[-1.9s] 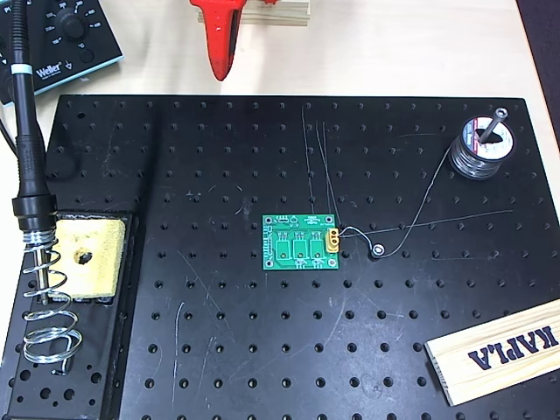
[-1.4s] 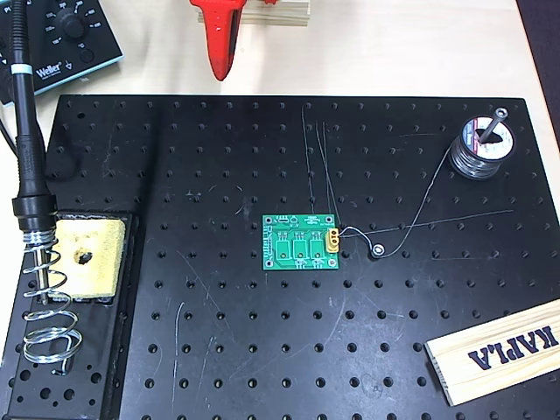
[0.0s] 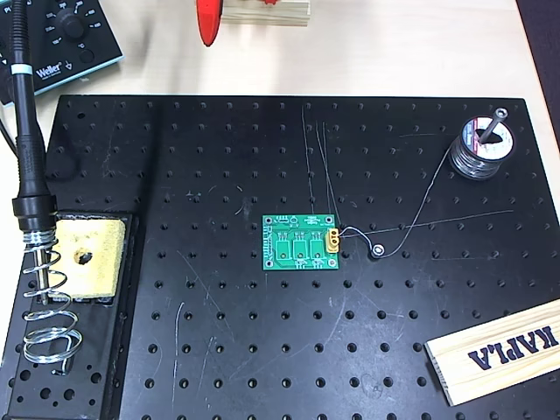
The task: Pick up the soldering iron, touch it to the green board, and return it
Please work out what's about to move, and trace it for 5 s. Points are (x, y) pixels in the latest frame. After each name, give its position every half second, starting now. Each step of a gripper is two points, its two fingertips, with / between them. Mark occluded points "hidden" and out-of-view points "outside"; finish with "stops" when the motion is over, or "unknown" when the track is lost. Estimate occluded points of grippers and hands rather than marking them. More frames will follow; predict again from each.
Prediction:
black soldering iron: (32, 153) (32, 153) (32, 153) (32, 153) (32, 153) (24, 150) (31, 136) (24, 54) (121, 45) (198, 52) (247, 82)
red robot gripper: (207, 45)/(213, 40) (197, 67)/(203, 60) (90, 120)/(124, 108) (30, 150)/(71, 135) (15, 178)/(54, 160) (7, 184)/(37, 171) (17, 171)/(44, 157) (7, 80)/(37, 73) (111, 68)/(134, 58) (197, 77)/(214, 63) (254, 118)/(269, 99)

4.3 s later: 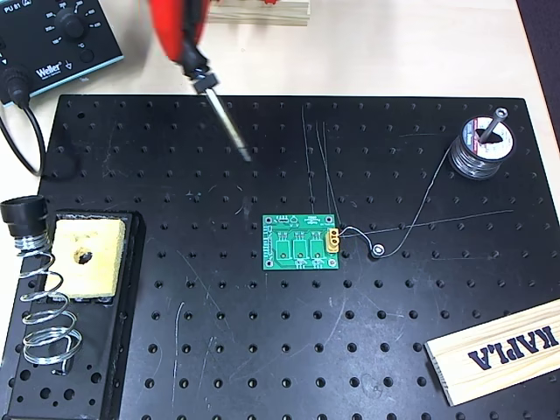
black soldering iron: (178, 40) (227, 70) (263, 99) (253, 117) (247, 128) (247, 131) (243, 135) (238, 140) (238, 139) (230, 136) (203, 132)
red robot gripper: (174, 60)/(193, 49) (231, 101)/(247, 85) (274, 139)/(288, 118) (263, 158)/(278, 136) (257, 168)/(273, 146) (257, 169)/(273, 147) (254, 173)/(270, 150) (248, 177)/(264, 154) (248, 177)/(263, 154) (240, 175)/(256, 152) (213, 173)/(230, 149)

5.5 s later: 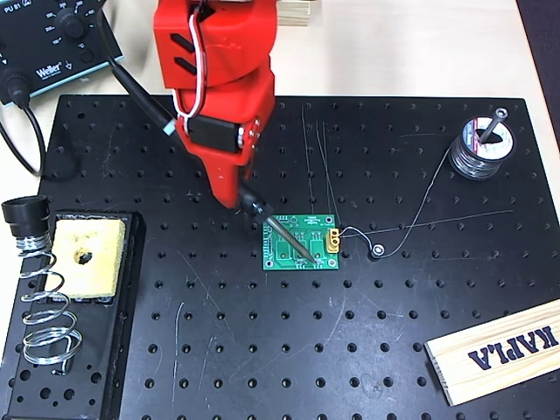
black soldering iron: (214, 165) (230, 170) (232, 168) (231, 166) (232, 165) (231, 165) (196, 174) (126, 105) (25, 37) (3, 86) (2, 164)
red robot gripper: (229, 207)/(244, 181) (243, 210)/(258, 185) (245, 206)/(259, 182) (244, 202)/(258, 178) (244, 201)/(258, 178) (244, 202)/(258, 178) (212, 214)/(226, 188) (126, 141)/(151, 120) (21, 40)/(42, 32) outside outside

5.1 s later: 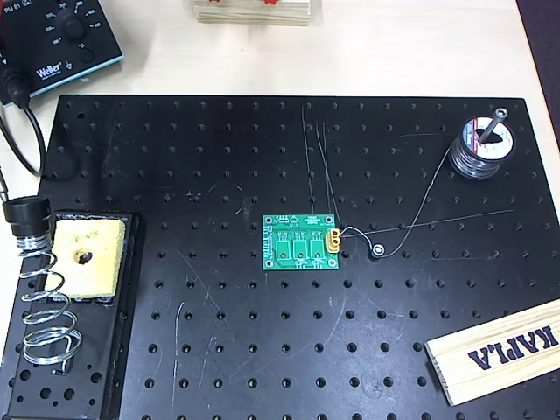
black soldering iron: (2, 179) (1, 169) (5, 105) (8, 111) (9, 119) (6, 130) (9, 125) (14, 131) (34, 145) (30, 144) (73, 120)
red robot gripper: outside outside (0, 87)/(8, 81) (0, 108)/(20, 100) (0, 125)/(24, 115) (0, 126)/(10, 118) (0, 135)/(26, 125) (4, 143)/(29, 132) (16, 156)/(48, 142) (10, 175)/(59, 149) (20, 166)/(86, 123)

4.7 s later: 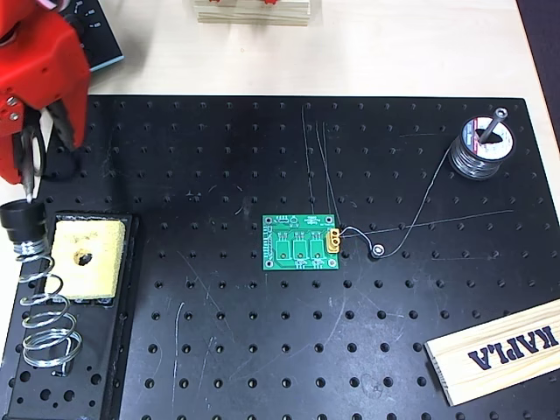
black soldering iron: (35, 140) (98, 107) (98, 107) (97, 97) (65, 79) (16, 91) (8, 117) (19, 128) (41, 129) (64, 131) (110, 142)
red robot gripper: (13, 183)/(73, 149) (24, 155)/(95, 106) (53, 96)/(113, 63) (72, 74)/(103, 59) (38, 52)/(63, 42) (0, 47)/(12, 40) outside outside outside (41, 175)/(95, 140) (33, 141)/(98, 107)

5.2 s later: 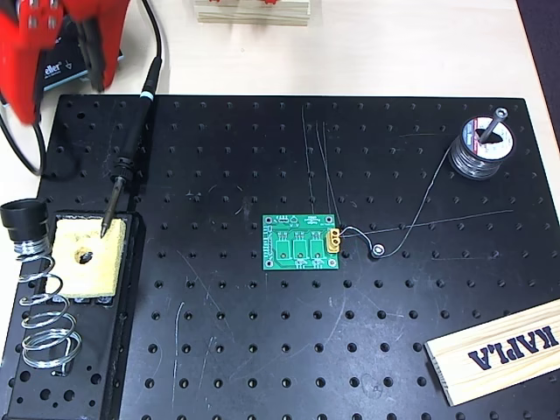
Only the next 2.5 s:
red robot gripper: (29, 124)/(100, 90) (136, 27)/(153, 26) (163, 47)/(176, 44) (190, 67)/(199, 62) (196, 72)/(205, 67) (197, 73)/(205, 68)

